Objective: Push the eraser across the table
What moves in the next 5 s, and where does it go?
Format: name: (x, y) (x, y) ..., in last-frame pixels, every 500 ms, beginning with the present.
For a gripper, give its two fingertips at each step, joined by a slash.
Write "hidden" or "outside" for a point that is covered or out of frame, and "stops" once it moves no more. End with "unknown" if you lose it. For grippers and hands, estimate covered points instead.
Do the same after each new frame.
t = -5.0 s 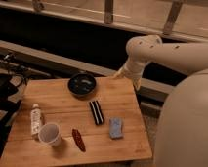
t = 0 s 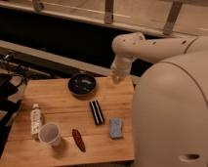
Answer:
robot's right gripper: (113, 82)/(119, 84) (110, 83)/(116, 85) (108, 86)/(113, 88) (105, 87)/(111, 89) (101, 88)/(107, 90) (99, 88)/(105, 90) (96, 87)/(102, 89) (99, 92)/(104, 94) (104, 99)/(110, 101) (101, 99)/(106, 101) (98, 100)/(104, 102)

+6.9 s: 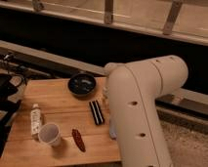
robot's right gripper: (103, 107)/(108, 108) (99, 106)/(104, 108) (98, 105)/(103, 106) (101, 99)/(106, 100) (103, 104)/(109, 105) (105, 111)/(110, 112) (105, 111)/(110, 112) (101, 110)/(106, 111) (99, 109)/(104, 110) (96, 108)/(102, 110) (93, 108)/(98, 109)

